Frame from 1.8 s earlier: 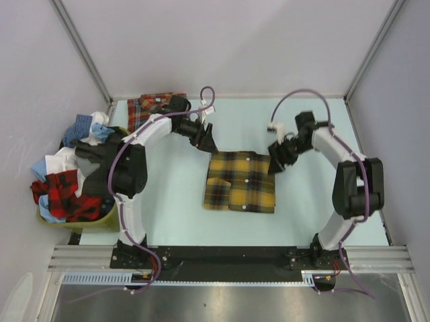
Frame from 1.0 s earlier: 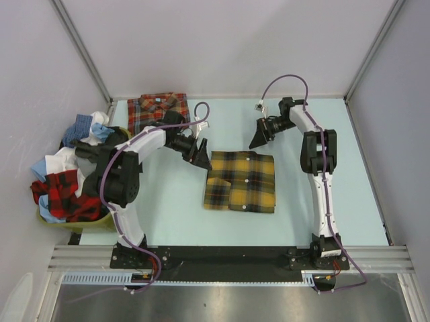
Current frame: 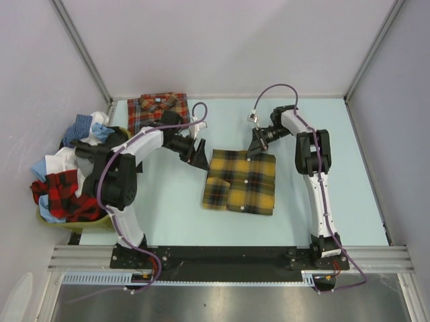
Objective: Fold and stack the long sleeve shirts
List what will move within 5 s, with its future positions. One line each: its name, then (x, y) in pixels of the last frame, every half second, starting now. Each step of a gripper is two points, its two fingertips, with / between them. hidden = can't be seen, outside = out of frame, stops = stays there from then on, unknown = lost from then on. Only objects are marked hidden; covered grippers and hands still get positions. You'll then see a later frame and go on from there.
yellow plaid shirt: (240, 182) (266, 117) (253, 149) (247, 166) (247, 166) (244, 178) (241, 187) (240, 189) (243, 182) (241, 174) (238, 173)
robot's left gripper: (201, 165)/(209, 169) (190, 160)/(199, 163) (176, 160)/(187, 161) (175, 173)/(187, 172) (205, 194)/(213, 191) (210, 193)/(216, 190) (195, 186)/(202, 183) (206, 212)/(213, 209) (220, 178)/(220, 178) (207, 141)/(214, 143) (196, 150)/(203, 152)
robot's right gripper: (247, 157)/(247, 157) (267, 106)/(267, 106) (242, 179)/(242, 178) (212, 195)/(215, 175) (260, 129)/(271, 124) (266, 165)/(268, 166) (266, 184)/(271, 188) (270, 145)/(276, 148) (256, 146)/(263, 148) (259, 165)/(263, 168) (259, 172)/(266, 175)

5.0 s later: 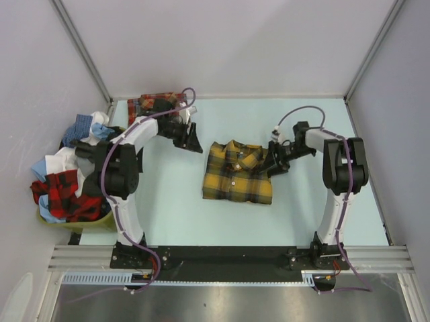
yellow plaid shirt: (238, 173) (238, 173) (238, 172) (240, 171) (241, 170) (241, 170) (241, 170) (243, 167) (243, 167) (242, 168) (217, 143)
robot's left gripper: (196, 150)/(203, 152) (208, 152)/(213, 152) (213, 151)/(213, 151) (205, 157)/(212, 156) (193, 169)/(201, 166) (185, 175)/(194, 171) (185, 177)/(194, 173) (198, 177)/(207, 168) (207, 177)/(213, 164) (214, 163)/(218, 154) (214, 137)/(214, 137)
robot's right gripper: (259, 171)/(266, 175) (261, 161)/(267, 163) (263, 159)/(263, 159) (263, 158)/(266, 156) (259, 152)/(263, 147) (213, 202)/(213, 195) (210, 195)/(210, 195) (213, 180)/(213, 180) (212, 180)/(212, 180) (210, 182)/(210, 182) (210, 178)/(217, 159)

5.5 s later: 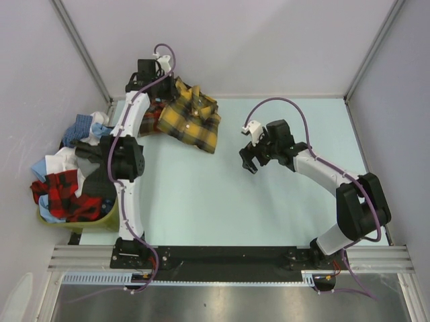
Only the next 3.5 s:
yellow plaid shirt: (191, 117) (180, 109) (174, 101) (166, 100) (159, 106) (156, 110) (152, 112) (152, 112)
robot's left gripper: (180, 95)/(180, 95) (166, 87)/(166, 87) (162, 76)/(162, 76) (149, 79)/(149, 79) (138, 90)/(138, 90) (124, 98)/(135, 98) (102, 75)/(123, 75) (172, 135)/(190, 144)
robot's right gripper: (243, 166)/(256, 151) (244, 166)/(258, 151) (245, 167)/(257, 151) (246, 167)/(258, 150) (248, 168)/(260, 152) (248, 171)/(260, 154) (261, 152)/(277, 140) (286, 147)/(304, 145)

